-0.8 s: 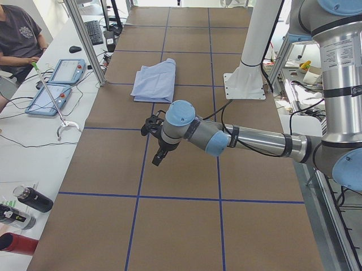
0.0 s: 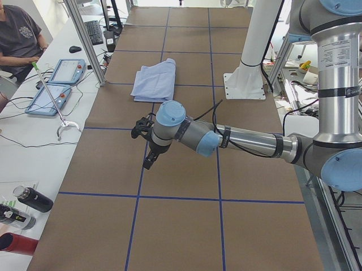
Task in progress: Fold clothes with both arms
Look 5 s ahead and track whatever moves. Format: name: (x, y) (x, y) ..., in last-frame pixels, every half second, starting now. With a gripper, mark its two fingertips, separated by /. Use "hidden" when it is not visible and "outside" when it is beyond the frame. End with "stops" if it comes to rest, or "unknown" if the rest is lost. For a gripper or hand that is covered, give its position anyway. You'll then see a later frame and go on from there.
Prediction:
robot's left gripper: (148, 166)/(159, 150) (148, 165)/(159, 149) (147, 165)/(158, 149) (148, 172)/(159, 156) (151, 178)/(161, 161) (155, 178)/(163, 160) (153, 177)/(159, 159) (153, 175)/(158, 157) (152, 171)/(158, 152) stops

